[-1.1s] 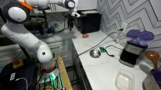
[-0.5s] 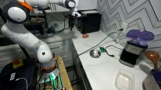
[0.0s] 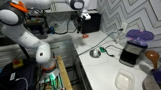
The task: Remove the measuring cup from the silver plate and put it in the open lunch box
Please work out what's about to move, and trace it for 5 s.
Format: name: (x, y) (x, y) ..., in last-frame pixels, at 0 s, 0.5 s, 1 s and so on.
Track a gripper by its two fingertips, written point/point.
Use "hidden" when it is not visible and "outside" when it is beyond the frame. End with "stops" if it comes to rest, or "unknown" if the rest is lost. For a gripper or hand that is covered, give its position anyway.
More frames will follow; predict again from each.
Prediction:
small white measuring cup: (96, 54) (96, 54) (96, 54) (96, 54) (96, 54) (97, 53) (99, 51) (105, 52) (112, 53) (118, 63) (122, 73)
gripper: (78, 33)/(78, 29) (88, 44)/(89, 40) (89, 40)/(91, 35) (91, 50)/(94, 45) (92, 56)/(95, 52) (94, 55)/(96, 52) (97, 51)/(97, 51) (105, 49)/(105, 49) (108, 49)/(108, 49) (118, 71)/(118, 71) (122, 72)/(122, 72)

